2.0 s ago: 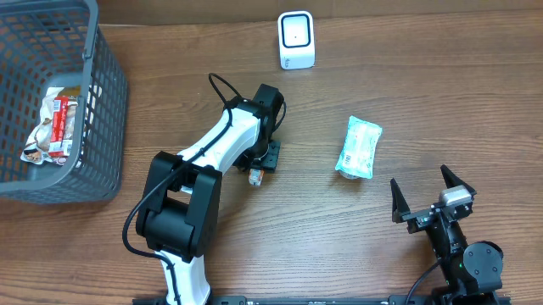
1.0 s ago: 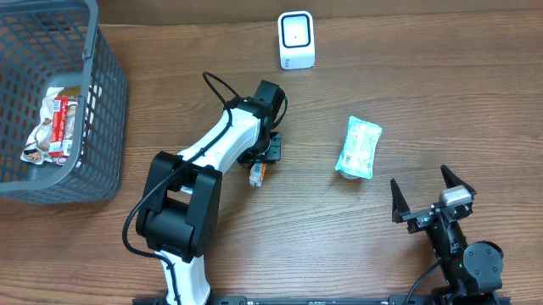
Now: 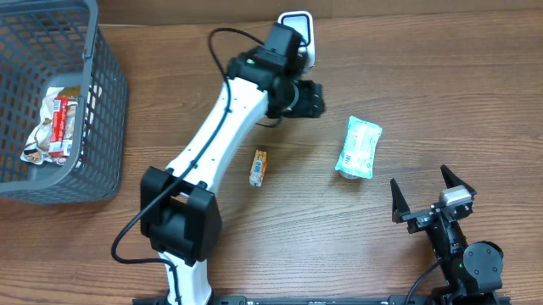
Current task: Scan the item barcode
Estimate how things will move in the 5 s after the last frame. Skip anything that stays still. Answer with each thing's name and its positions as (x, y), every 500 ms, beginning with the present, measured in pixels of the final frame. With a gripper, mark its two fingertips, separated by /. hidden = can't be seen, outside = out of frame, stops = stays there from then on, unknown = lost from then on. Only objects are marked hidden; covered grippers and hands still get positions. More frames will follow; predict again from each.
teal packet: (359, 147) (359, 147) (359, 147) (345, 145) (331, 143) (316, 141) (316, 158) (316, 169) stops
robot's left gripper: (297, 110)/(325, 110) (338, 128)/(365, 134) (346, 140)/(360, 143) (352, 142)/(352, 142) (335, 134)/(335, 134) (311, 135)/(311, 135) (306, 164)/(314, 163) (294, 140)/(312, 139) (245, 151)/(282, 156) (252, 171)/(275, 174) (262, 175)/(270, 175)

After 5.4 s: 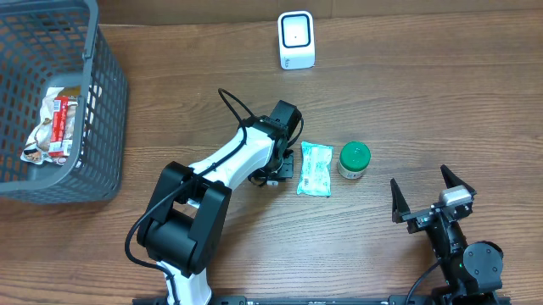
small orange box: (272, 169) (284, 170) (290, 171) stops
robot's left gripper: (269, 175)/(278, 176) (280, 177)/(288, 176) (282, 180)/(303, 178) (275, 181)/(306, 179) (274, 152)/(308, 150) (251, 105)/(293, 102) (132, 45)/(176, 28) (27, 68)/(78, 48) (0, 101)/(50, 82) (29, 126)/(72, 113) (52, 131)/(91, 124)

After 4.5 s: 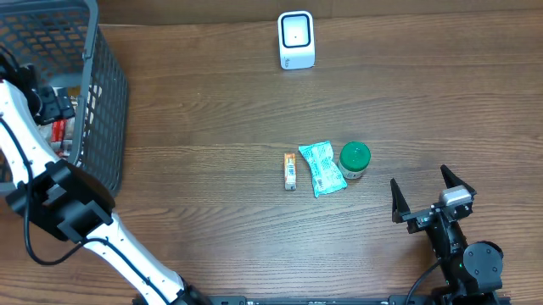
beige printed snack pouch: (56, 125) (56, 125) (56, 125) (57, 124) (56, 115) (43, 70) (34, 50) (137, 60) (185, 89) (213, 122) (241, 154)
red stick packet: (59, 126) (59, 126) (59, 126) hidden (56, 117) (42, 79) (38, 61) (135, 74) (183, 101) (211, 131) (240, 160)
robot's left gripper: (29, 126)/(72, 113) (52, 131)/(91, 124) (58, 136)/(96, 129) (62, 138)/(83, 134) (71, 133)/(73, 133) (57, 89)/(59, 89) (14, 44)/(16, 43) (151, 68)/(153, 68) (237, 117)/(239, 117) (247, 161)/(249, 160) (248, 169)/(250, 169)

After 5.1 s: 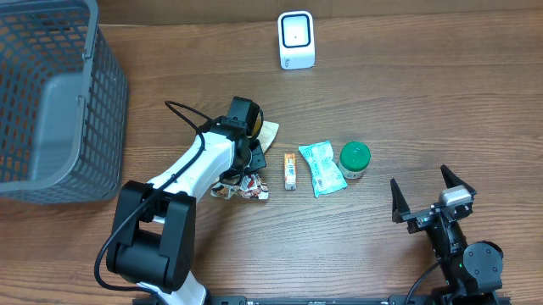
beige printed snack pouch: (247, 161) (244, 165) (241, 169) stops
robot's left gripper: (248, 169)/(250, 169) (233, 173)/(270, 165) (215, 170)/(252, 166) (222, 184)/(258, 180) (228, 184)/(263, 180) (228, 175)/(265, 170) (224, 153)/(264, 148) stops

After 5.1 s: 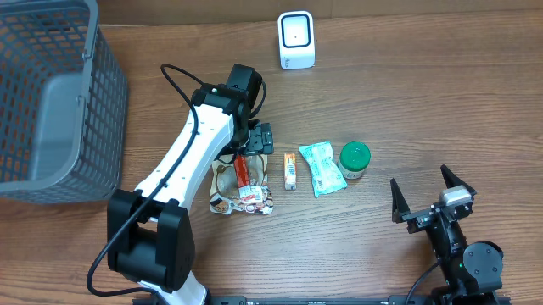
robot's left gripper: (223, 155)/(263, 150) (223, 155)/(263, 150) (223, 155)/(263, 150) (231, 153)/(258, 150) (231, 154)/(239, 153) (207, 154)/(248, 147) stops
robot's right gripper: (396, 180)/(442, 168) (396, 180)/(442, 168) (396, 180)/(442, 168) (396, 180)/(442, 168) (396, 180)/(442, 168) (396, 180)/(442, 168) (396, 180)/(442, 168) (394, 180)/(439, 166) (402, 182)/(450, 169) (428, 145)/(484, 134) (373, 104)/(415, 105)

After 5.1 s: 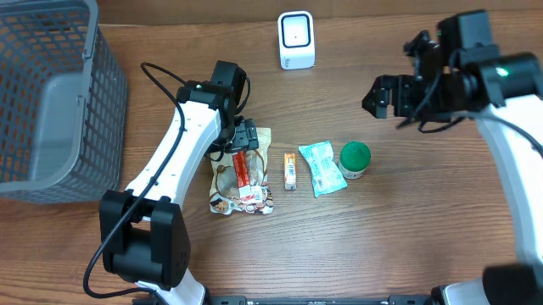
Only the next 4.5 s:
green-lidded jar: (354, 160) (354, 160) (354, 160) (356, 161) (358, 161) (362, 162) (362, 162) (363, 162) (365, 163) (367, 164)
robot's right gripper: (366, 109)/(406, 111) (357, 130)/(399, 139) (337, 146)/(378, 150) (342, 155)/(376, 159) (349, 158)/(378, 159) (347, 156)/(388, 157) (349, 154)/(384, 155) (350, 156)/(384, 157) (350, 162)/(383, 163) (351, 165)/(382, 166)

